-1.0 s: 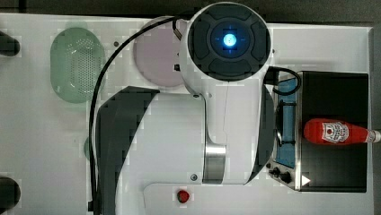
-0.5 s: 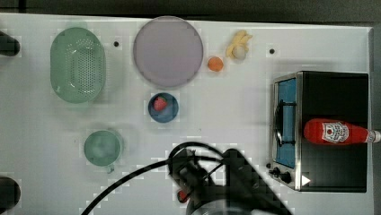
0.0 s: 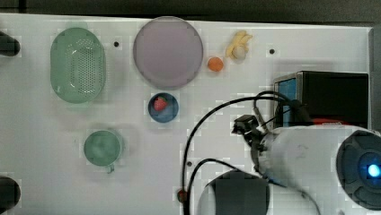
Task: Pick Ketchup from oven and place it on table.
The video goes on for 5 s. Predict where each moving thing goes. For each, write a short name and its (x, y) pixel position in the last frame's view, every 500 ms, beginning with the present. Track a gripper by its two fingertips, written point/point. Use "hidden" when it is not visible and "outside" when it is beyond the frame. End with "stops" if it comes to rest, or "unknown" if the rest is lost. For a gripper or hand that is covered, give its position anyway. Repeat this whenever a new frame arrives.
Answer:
red ketchup bottle: (340, 132) (340, 132) (340, 132) (340, 131) (339, 127) (315, 120) (251, 87) (223, 119) (218, 116) (215, 116) hidden
gripper: (265, 165)/(246, 131) (333, 154)/(327, 117) (349, 154)/(344, 121) (326, 148)/(324, 118) (330, 138)/(329, 119) (313, 130)/(309, 110) (222, 106)/(212, 85) (211, 135)/(206, 117) (208, 133)/(204, 118) (204, 133)/(199, 116) (202, 122)/(195, 96)

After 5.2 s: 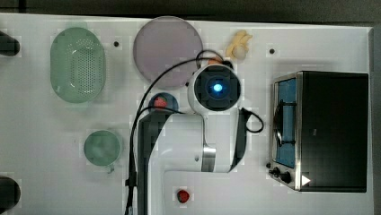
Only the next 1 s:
gripper: (209, 116)/(200, 87) (217, 118)/(207, 79) (213, 119)/(201, 78)

